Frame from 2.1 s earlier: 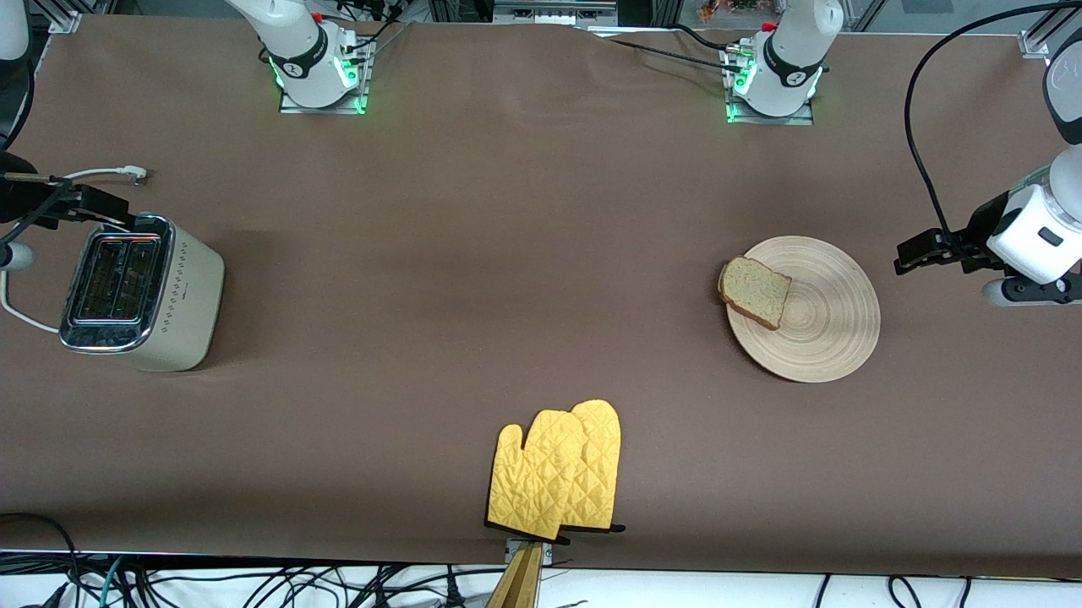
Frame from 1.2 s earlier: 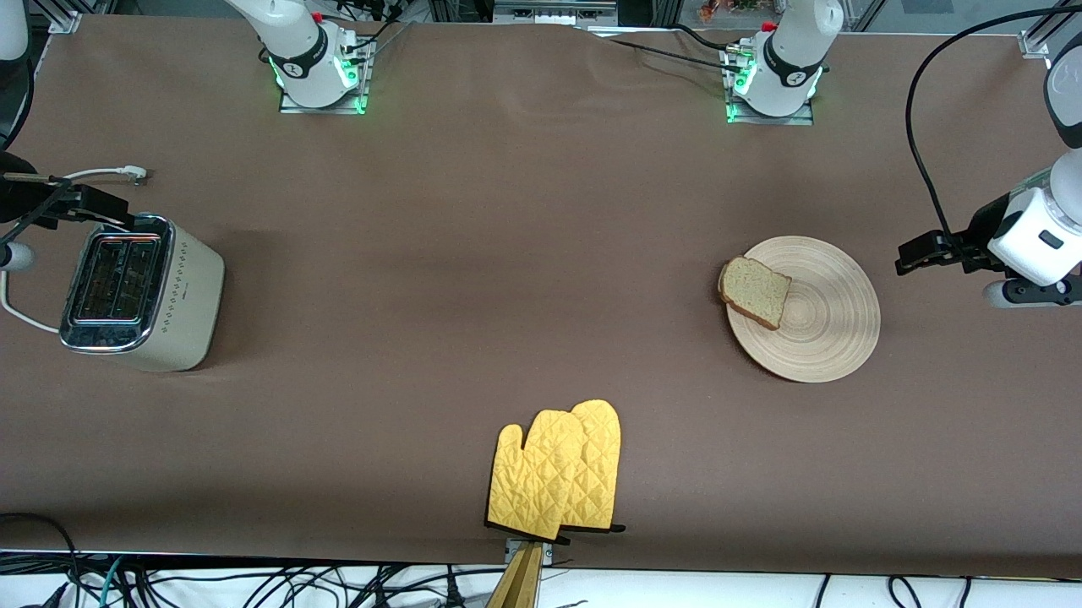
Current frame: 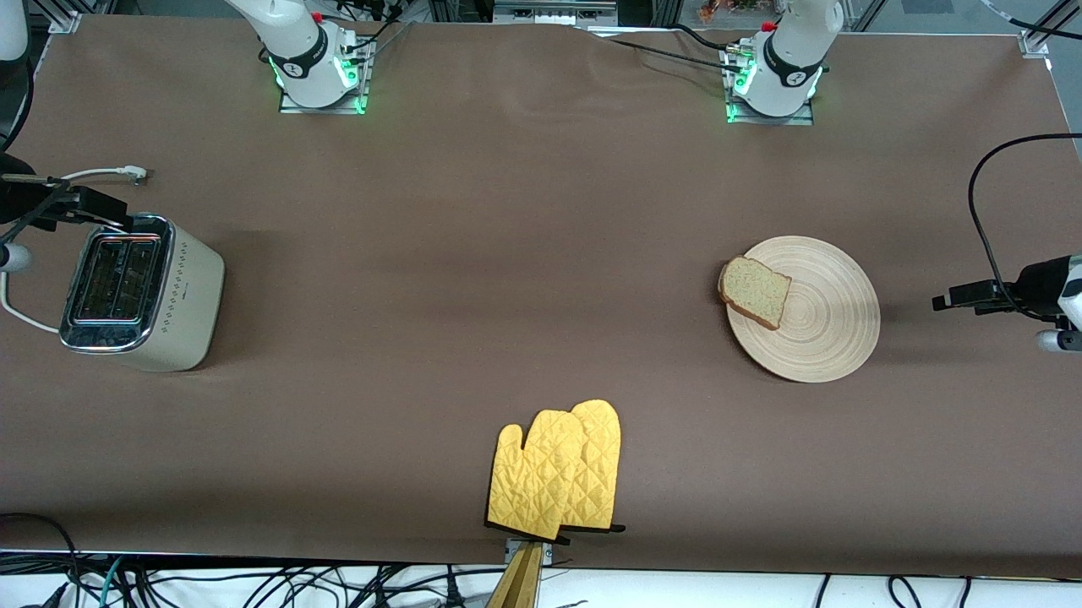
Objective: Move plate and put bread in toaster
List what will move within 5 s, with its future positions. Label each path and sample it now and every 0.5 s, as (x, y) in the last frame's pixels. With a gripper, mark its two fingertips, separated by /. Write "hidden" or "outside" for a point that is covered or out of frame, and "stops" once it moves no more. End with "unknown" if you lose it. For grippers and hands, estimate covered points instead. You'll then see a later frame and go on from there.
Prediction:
robot's left gripper: (935, 305)/(974, 308) (918, 307)/(948, 312) (892, 309)/(915, 316) (880, 304)/(894, 313) (874, 293)/(882, 308) (868, 292)/(873, 309) (857, 294)/(860, 311) (849, 297)/(851, 308) (844, 299)/(845, 306) stops

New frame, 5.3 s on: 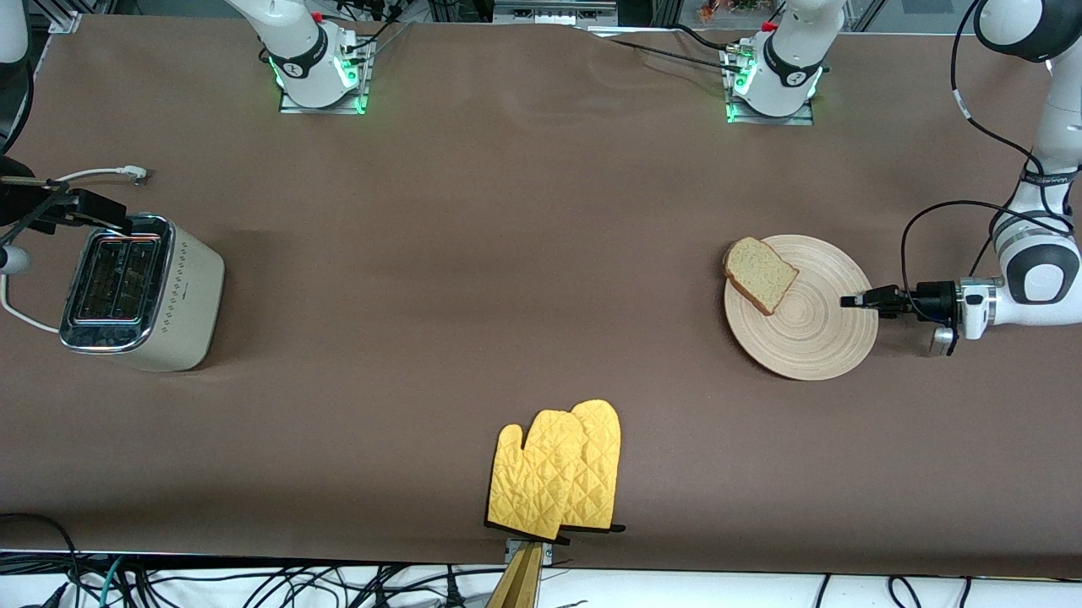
round wooden plate: (801, 307) (787, 311) (773, 314) (743, 323) (683, 337) (607, 338) (546, 330) stops
slice of bread: (761, 274) (747, 276) (734, 277) (705, 285) (646, 299) (571, 304) (512, 298) stops
robot's left gripper: (842, 303)/(842, 304) (834, 304)/(834, 306) (818, 312)/(818, 313) (798, 320)/(798, 322) (727, 337)/(726, 338) (653, 337)/(654, 338) (593, 325)/(595, 326) (594, 324)/(599, 326) (629, 334)/(642, 338) (745, 328)/(761, 329) (815, 293)/(848, 294)

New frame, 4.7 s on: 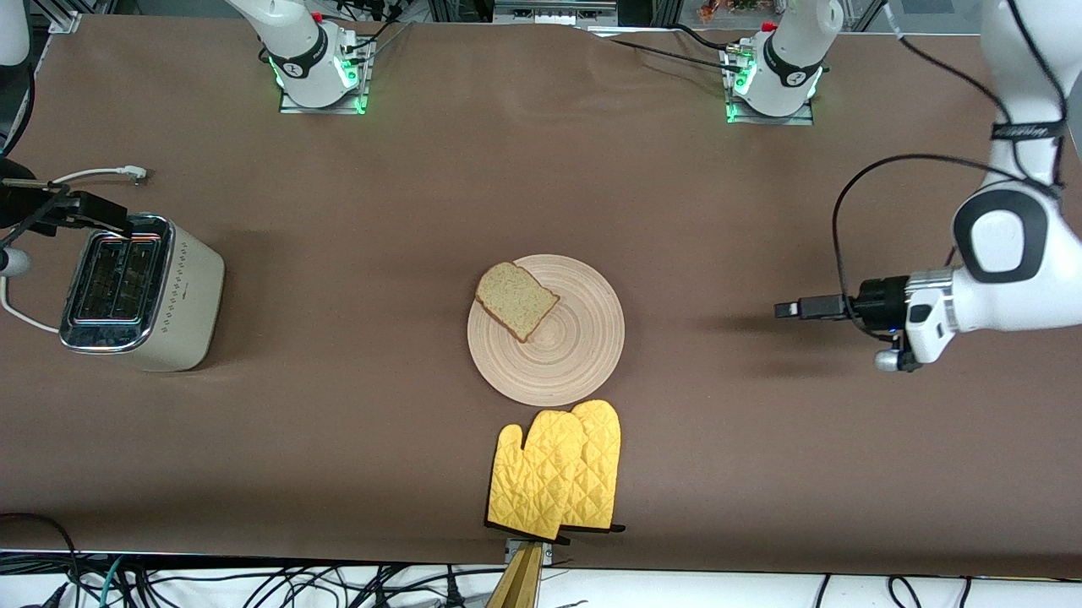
robot's left gripper: (774, 312)/(796, 313) (836, 285)/(877, 286) (862, 258)/(922, 257) (926, 258)/(996, 251) (904, 255)/(967, 250) (904, 251)/(967, 246) (903, 250)/(966, 245) (893, 228)/(957, 224) (896, 206)/(961, 202) (916, 218)/(981, 212) (912, 234)/(977, 229)
robot's right gripper: (58, 229)/(127, 231) (85, 233)/(153, 233) (184, 247)/(232, 256) (288, 269)/(328, 287) (384, 275)/(417, 296) (448, 271)/(477, 293) (471, 266)/(498, 288) (476, 268)/(500, 286) (481, 267)/(503, 283) (490, 268)/(498, 274) (494, 270)/(494, 271)

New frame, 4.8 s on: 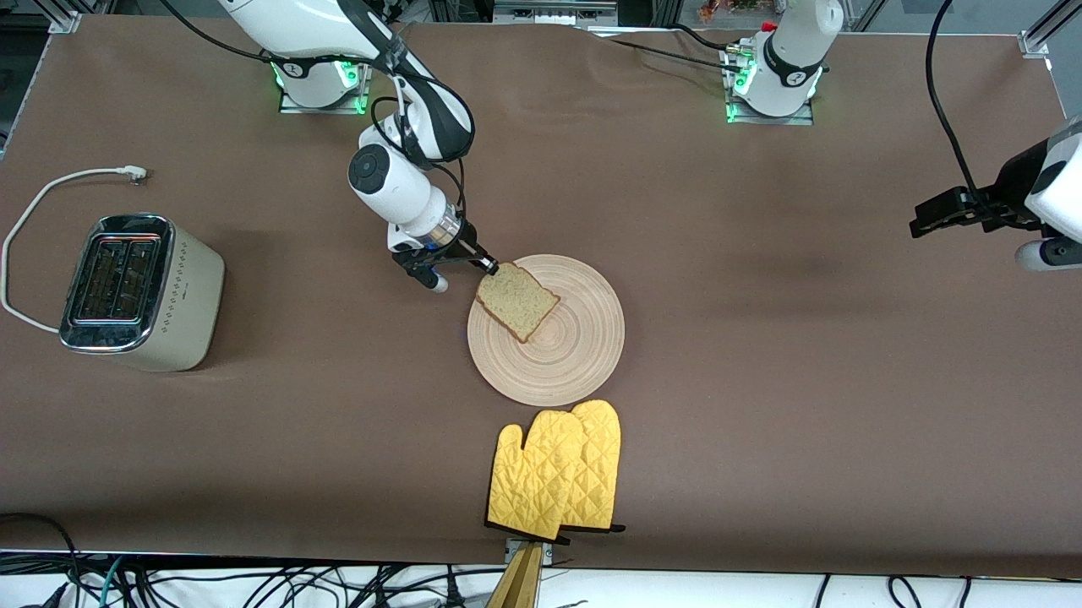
slice of bread: (517, 301) (516, 300) (493, 292) (428, 279) (363, 265) (248, 243) (167, 242) (96, 247) (64, 255) (53, 262) (52, 266)
robot's right gripper: (494, 270)/(494, 271) (494, 271)/(495, 271) (473, 262)/(474, 262) (419, 249)/(420, 249) (333, 239)/(334, 239) (215, 220)/(216, 220) (85, 209)/(87, 210) (26, 222)/(28, 222) (19, 240)/(21, 240) outside/(1, 244) outside/(1, 250)

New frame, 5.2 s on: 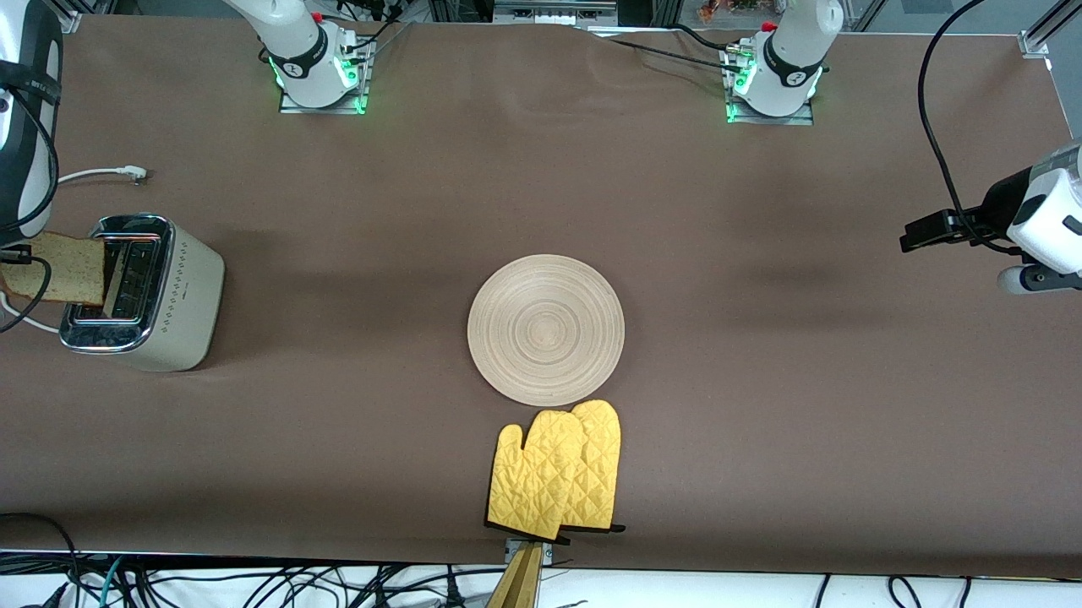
slice of bread: (54, 269) (65, 275) (75, 281) (84, 285) stops
robot's left gripper: (905, 244)/(967, 238) (904, 247)/(968, 241) (909, 239)/(975, 233) (920, 230)/(987, 223) stops
robot's right gripper: (2, 252)/(4, 252) (18, 262)/(19, 262) (34, 268)/(36, 268) (59, 278)/(61, 278) (66, 284)/(93, 286) (17, 283)/(86, 288) (21, 263)/(92, 264) (78, 262)/(143, 255) (114, 255)/(180, 252) (110, 242)/(174, 240) (62, 228)/(130, 228)

